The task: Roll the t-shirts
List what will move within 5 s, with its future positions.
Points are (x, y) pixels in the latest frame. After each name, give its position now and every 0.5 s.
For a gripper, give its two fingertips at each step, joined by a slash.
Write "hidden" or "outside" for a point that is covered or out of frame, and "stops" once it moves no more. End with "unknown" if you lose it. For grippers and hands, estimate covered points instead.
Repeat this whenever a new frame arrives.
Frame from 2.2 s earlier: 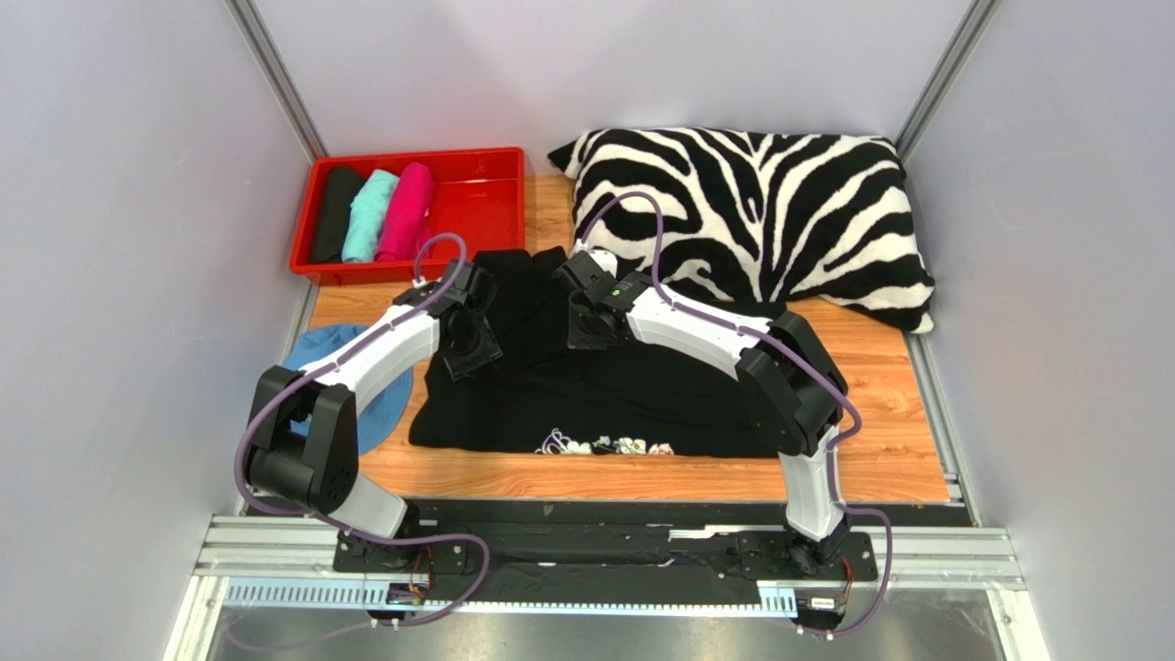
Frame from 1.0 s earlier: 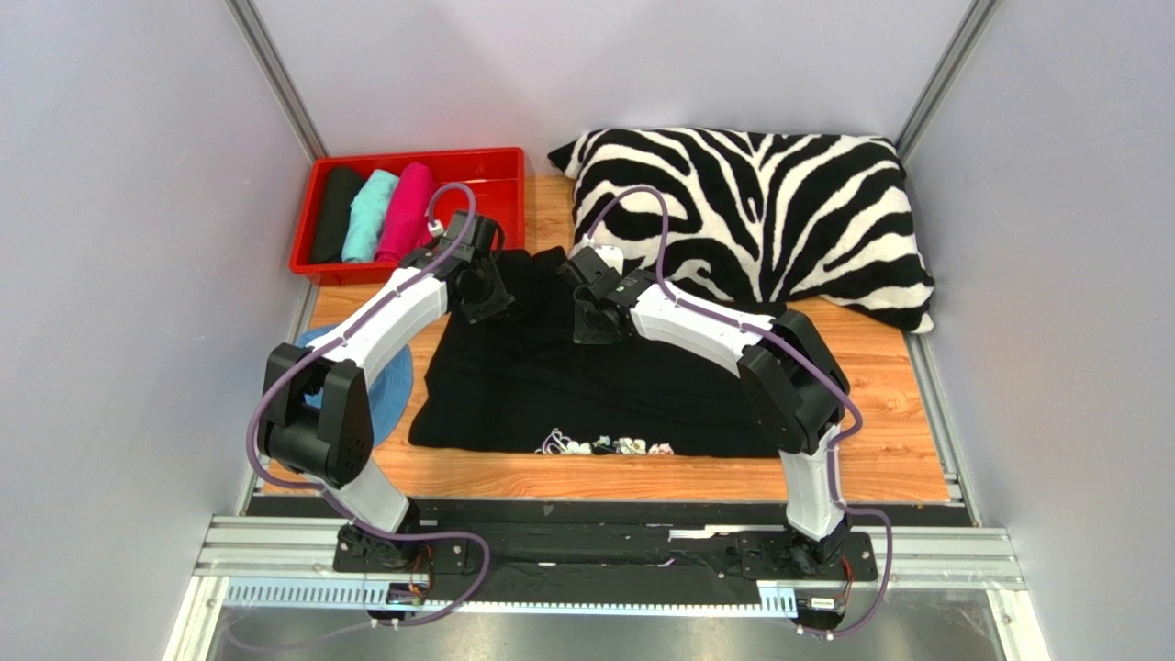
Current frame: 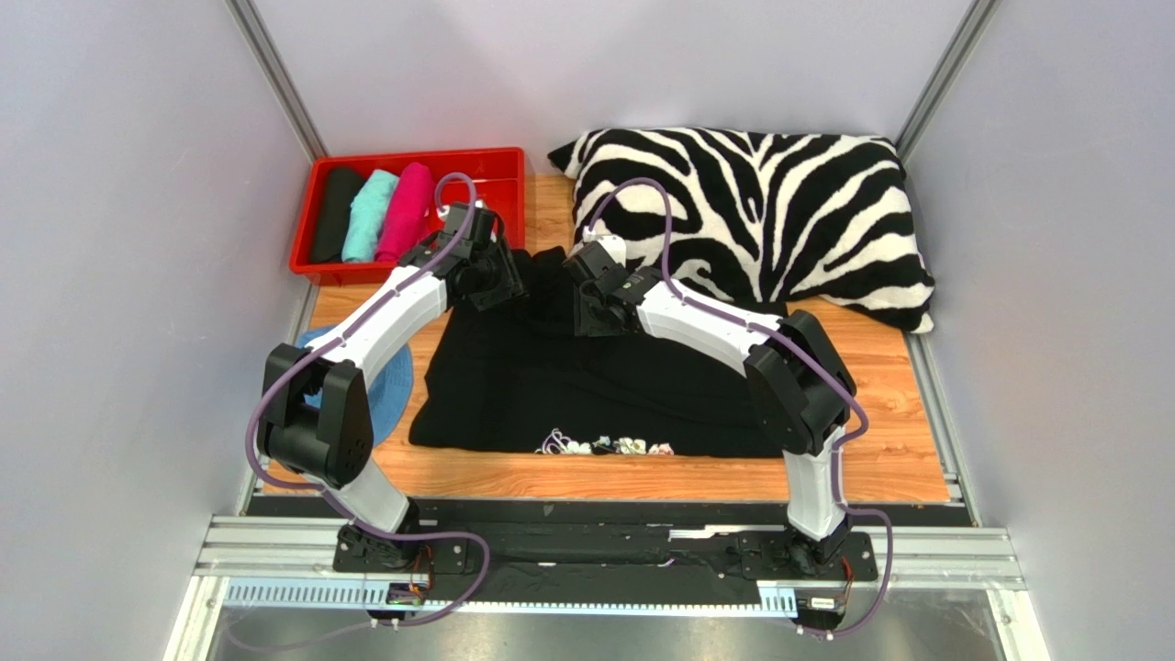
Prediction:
robot's left gripper: (510, 301)/(525, 294) (546, 334)/(565, 329) (595, 394)/(608, 392) (601, 390)/(615, 388) (612, 384)/(616, 383) (617, 379)/(617, 379) (617, 360)/(621, 360) (577, 356)/(596, 357) (579, 350)/(579, 350) (563, 346)/(580, 347) (543, 379)/(559, 374)
robot's right gripper: (587, 325)/(605, 325) (714, 324)/(740, 335) (796, 406)/(814, 425) (800, 417)/(816, 436) (806, 421)/(809, 425) (808, 396)/(808, 396) (809, 379)/(809, 379) (810, 373)/(810, 373) (808, 365)/(808, 365) (798, 357)/(820, 374) (764, 382)/(785, 402)

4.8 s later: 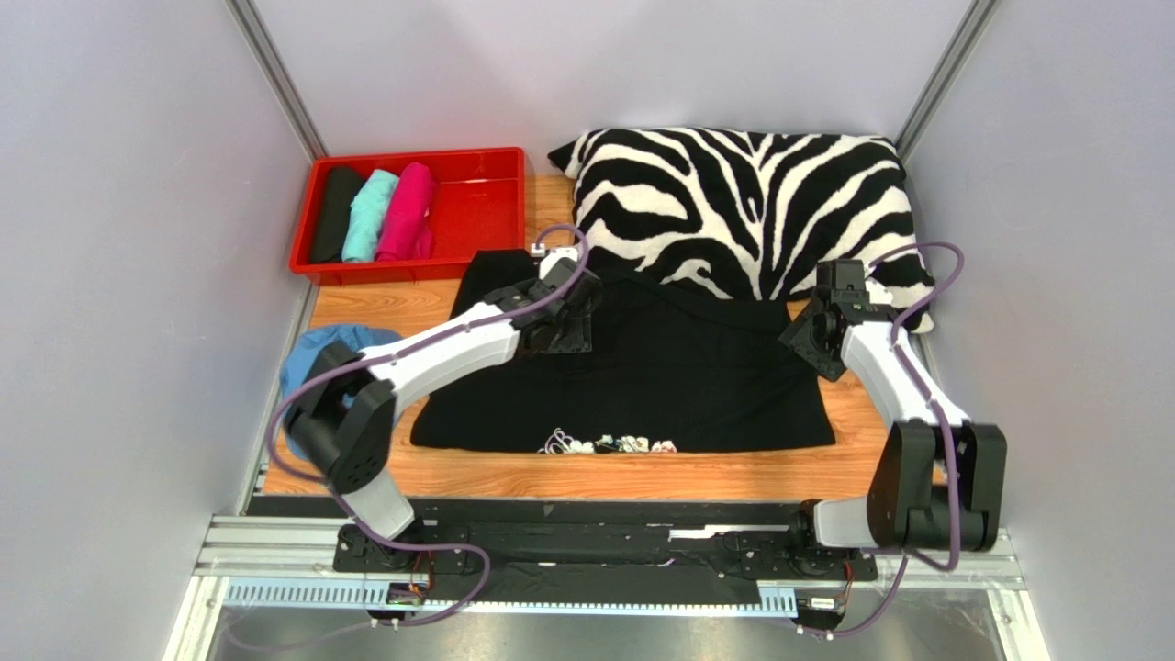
black t-shirt with floral print: (615, 365) (616, 364) (623, 381) (631, 396) stops
robot's left gripper: (559, 343)/(583, 342) (527, 408)/(542, 403) (556, 438)/(571, 432) (521, 422)/(538, 413) (514, 266)/(532, 261) (535, 262)/(553, 259) (536, 271)/(553, 267) (545, 280)/(551, 278) (555, 268)/(555, 268) (563, 262)/(563, 262) (561, 257)/(561, 257)
robot's right gripper: (791, 349)/(816, 368) (759, 399)/(778, 421) (803, 404)/(813, 427) (807, 424)/(820, 451) (796, 345)/(811, 363) (792, 325)/(806, 342) (785, 324)/(798, 340) (780, 326)/(793, 342) (785, 324)/(796, 339) (800, 341)/(814, 358) (802, 354)/(812, 365)

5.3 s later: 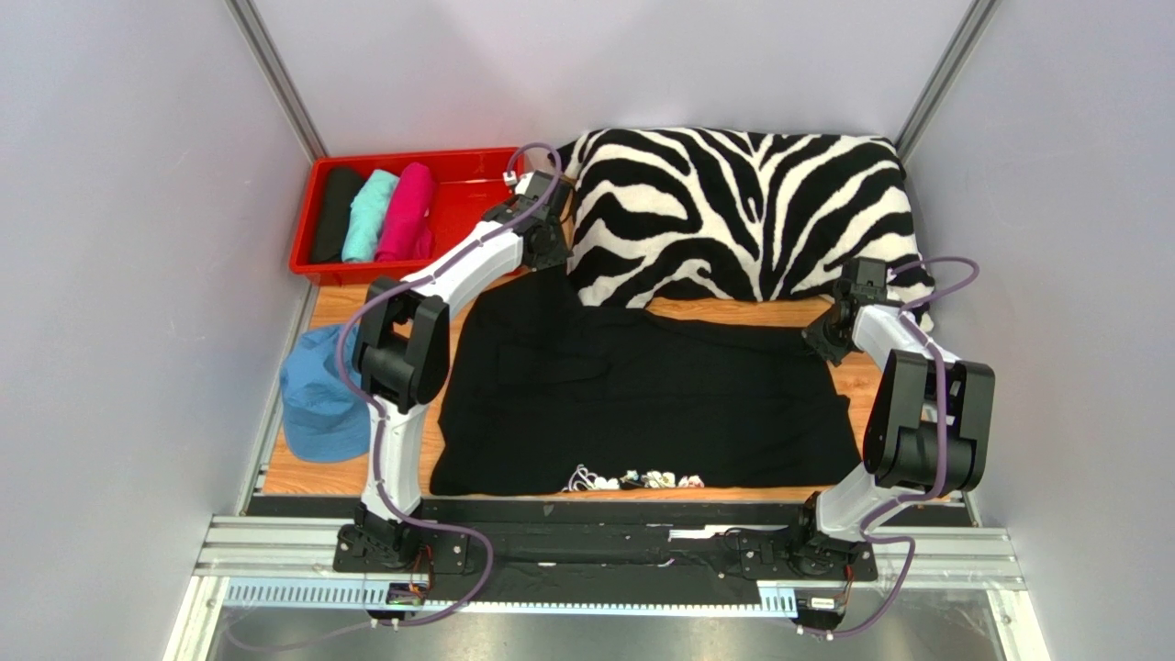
black t-shirt with floral print: (632, 397) (633, 402) (641, 409) (647, 418) stops
robot's left gripper: (556, 262)/(556, 262) (543, 267)/(543, 267) (526, 304)/(526, 304) (513, 358)/(513, 358) (520, 383)/(520, 383) (517, 406)/(517, 406) (513, 423)/(525, 417) (509, 343)/(530, 336) (513, 369)/(529, 365) (509, 377)/(509, 377) (495, 384)/(495, 384)
robot's right gripper: (809, 349)/(809, 349) (821, 341)/(821, 341) (834, 339)/(834, 339) (833, 375)/(833, 375) (839, 385)/(839, 385) (836, 403)/(836, 403) (822, 389)/(840, 410) (752, 359)/(774, 374) (720, 353)/(741, 365) (625, 381)/(647, 385) (527, 419)/(549, 419)

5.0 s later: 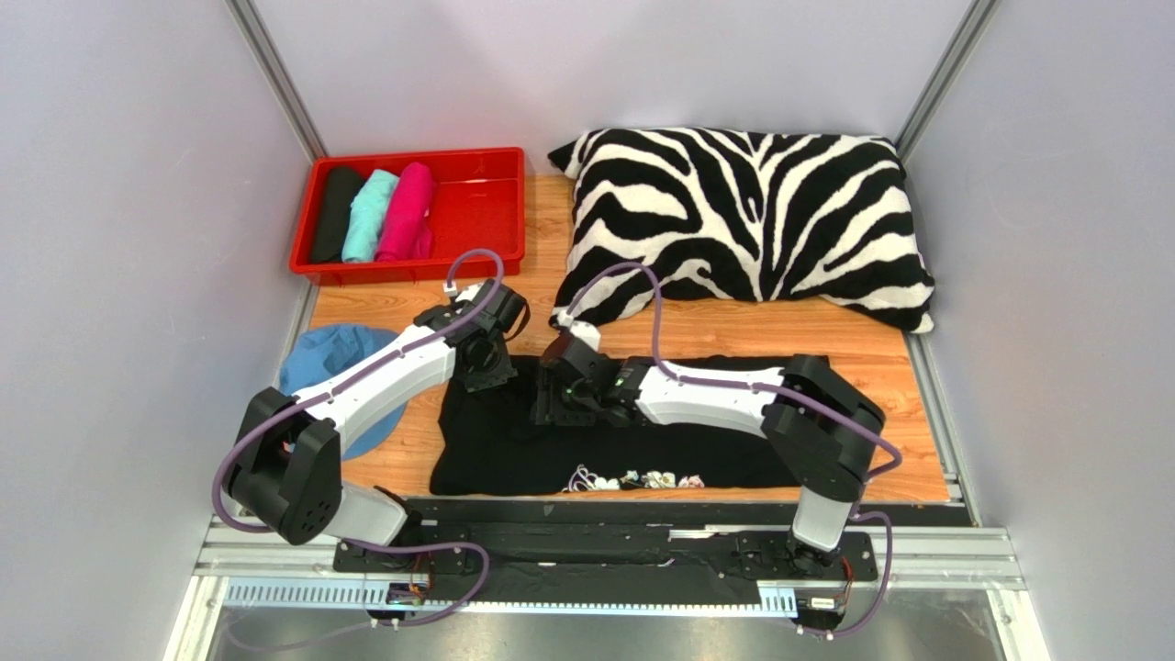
robot's left gripper: (495, 384)/(495, 384) (495, 386)/(495, 386) (502, 383)/(502, 383) (500, 392)/(500, 392) (494, 392)/(494, 392) (496, 390)/(496, 390) (494, 392)/(494, 392) (495, 389)/(495, 389) (483, 411)/(483, 411) (486, 416)/(486, 416) (492, 450)/(492, 450)
robot's right gripper: (532, 415)/(554, 416) (503, 415)/(529, 412) (508, 417)/(512, 416) (525, 424)/(542, 421) (524, 422)/(551, 417) (512, 422)/(543, 416) (516, 425)/(537, 420) (544, 415)/(544, 415) (559, 419)/(559, 419) (566, 410)/(566, 410) (582, 433)/(582, 433)

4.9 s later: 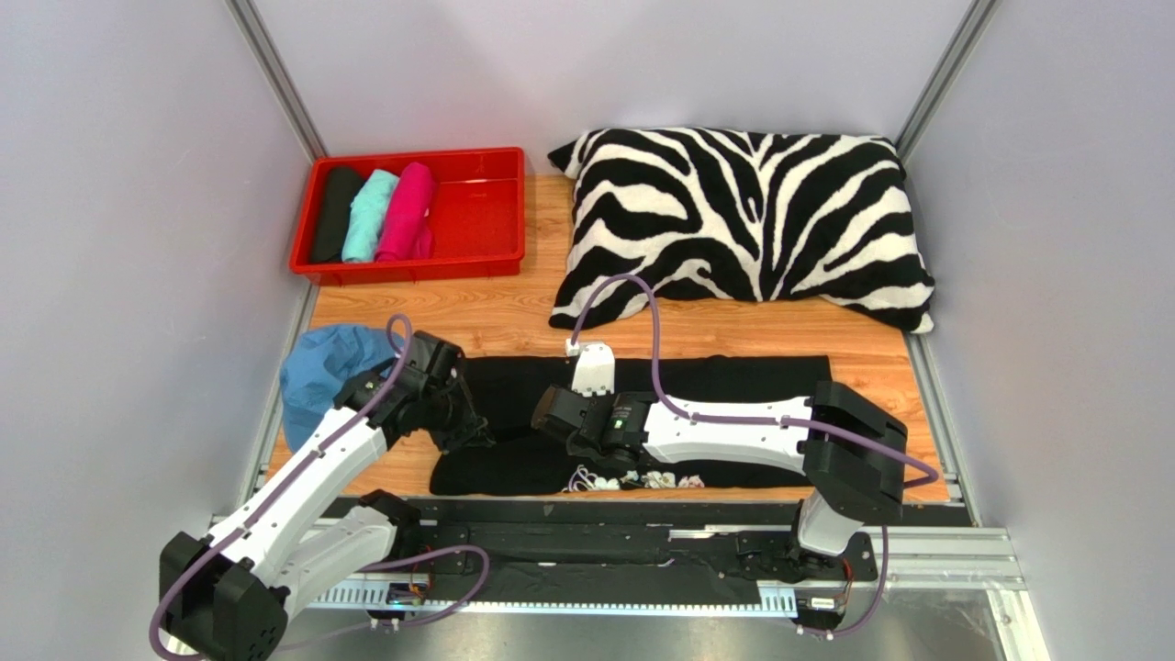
robot's left gripper: (491, 440)/(491, 440) (490, 414)/(501, 408) (537, 406)/(544, 404) (552, 410)/(564, 407) (558, 411)/(572, 410) (566, 415)/(577, 416) (574, 419)/(574, 419) stops
robot's right gripper: (581, 428)/(581, 428) (574, 432)/(596, 429) (634, 391)/(656, 392) (780, 362)/(803, 380) (796, 406)/(818, 430) (803, 411)/(822, 436) (804, 413)/(820, 437) (811, 403)/(826, 426) (812, 403)/(824, 423) (814, 401)/(822, 415) (811, 399)/(818, 412)

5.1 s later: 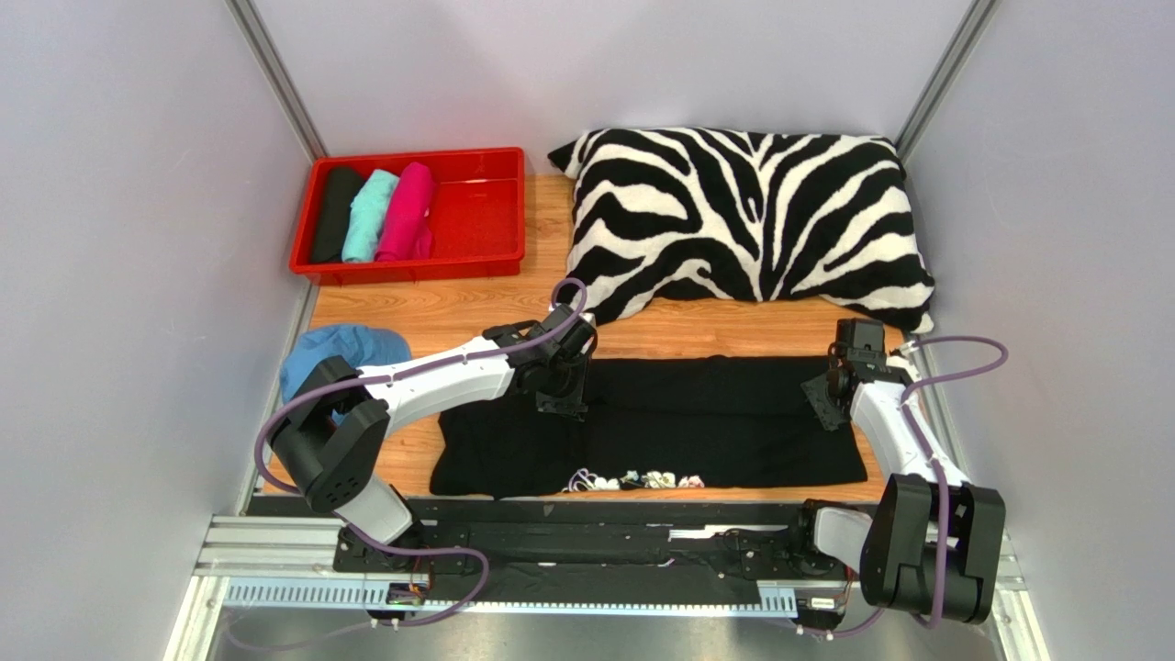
black t-shirt with floral print: (648, 424) (648, 424) (648, 424) (648, 424) (648, 424) (650, 426) (650, 426) (650, 426) (647, 421) (632, 413) (611, 409)
robot's left gripper: (582, 418)/(582, 418) (583, 418)/(583, 418) (584, 418)/(584, 418) (584, 418)/(584, 418) (581, 418)/(581, 418) (577, 428)/(577, 428) (585, 449)/(588, 449) (550, 385)/(551, 384) (538, 399)/(538, 399) (547, 349)/(547, 349) (525, 336)/(526, 335)
robot's right gripper: (811, 399)/(818, 413) (813, 399)/(820, 413) (812, 404)/(820, 419) (818, 408)/(819, 411) (827, 397)/(827, 397) (837, 384)/(837, 384) (820, 399)/(835, 419) (772, 355)/(792, 369) (755, 389)/(775, 402) (729, 394)/(744, 412) (696, 404)/(718, 423)

